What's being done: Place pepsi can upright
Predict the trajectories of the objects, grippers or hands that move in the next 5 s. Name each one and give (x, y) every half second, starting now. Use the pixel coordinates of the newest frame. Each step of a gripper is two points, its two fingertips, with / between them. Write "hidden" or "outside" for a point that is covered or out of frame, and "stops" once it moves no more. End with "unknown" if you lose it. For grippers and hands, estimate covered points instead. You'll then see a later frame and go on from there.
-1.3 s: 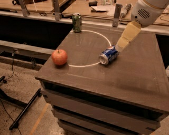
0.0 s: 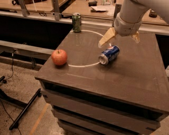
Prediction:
blue pepsi can: (109, 55) (109, 55) (109, 55) (109, 55) (109, 55) (109, 55) (109, 55) (109, 55) (109, 55) (107, 55) (103, 52)
robot gripper: (100, 46)/(138, 42) (97, 45)/(136, 46) (96, 43)/(134, 47) (95, 41)/(133, 47) (96, 42)/(132, 50) (98, 43)/(132, 53) (99, 44)/(131, 56) (100, 45)/(131, 59) (104, 48)/(126, 60) (103, 49)/(117, 59) (98, 46)/(112, 55)

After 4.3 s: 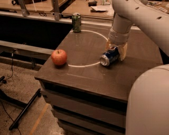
blue pepsi can: (110, 56) (103, 53) (103, 49) (110, 47) (114, 46) (113, 47) (112, 48) (116, 46) stops
robot gripper: (106, 51)/(122, 60) (99, 47)/(112, 56) (98, 44)/(112, 52) (104, 41)/(117, 49) (107, 37)/(120, 46) (107, 37)/(119, 46) (106, 37)/(119, 47) (111, 34)/(122, 44) (111, 33)/(122, 43) (112, 33)/(122, 41) (111, 34)/(120, 37)

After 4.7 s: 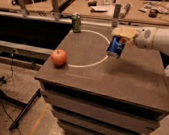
blue pepsi can: (117, 45) (116, 45) (116, 45) (116, 46) (116, 46) (116, 47) (116, 48) (115, 50) (115, 51) (115, 53) (115, 55)
robot gripper: (112, 32)/(122, 39) (111, 34)/(119, 36) (111, 37)/(118, 33) (111, 39)/(117, 32) (111, 40)/(116, 32) (110, 42)/(115, 33) (109, 45)/(114, 34) (109, 47)/(113, 36) (108, 49)/(112, 37) (107, 52)/(112, 38) (109, 59)/(116, 35)

